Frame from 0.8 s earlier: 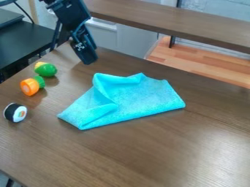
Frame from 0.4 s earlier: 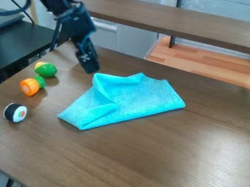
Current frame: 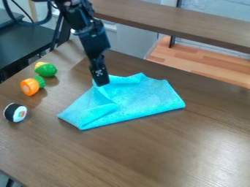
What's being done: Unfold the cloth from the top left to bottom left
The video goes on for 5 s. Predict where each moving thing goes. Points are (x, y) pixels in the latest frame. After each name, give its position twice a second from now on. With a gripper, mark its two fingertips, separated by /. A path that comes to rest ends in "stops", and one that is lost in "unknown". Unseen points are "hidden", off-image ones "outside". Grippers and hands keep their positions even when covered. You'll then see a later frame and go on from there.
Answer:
turquoise cloth: (122, 100) (122, 100) (122, 100) (124, 104) (127, 118) (130, 136) (135, 135) (125, 114) (120, 104) (122, 115) (127, 141)
black robot gripper: (104, 85)/(102, 83) (110, 94)/(109, 91) (112, 103)/(111, 101) (114, 114)/(113, 112) (115, 134)/(114, 131) (116, 152)/(114, 149) (121, 146)/(119, 142) (113, 117)/(112, 115) (109, 105)/(108, 103) (109, 120)/(108, 117) (111, 146)/(110, 142)

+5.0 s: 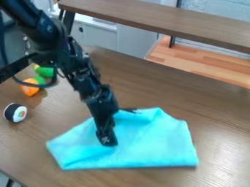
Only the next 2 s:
turquoise cloth: (127, 141) (130, 156) (123, 138) (117, 120) (110, 102)
black robot gripper: (111, 146)/(110, 142) (114, 158)/(113, 155) (109, 138)/(107, 135) (103, 117)/(102, 114) (98, 96)/(96, 94)

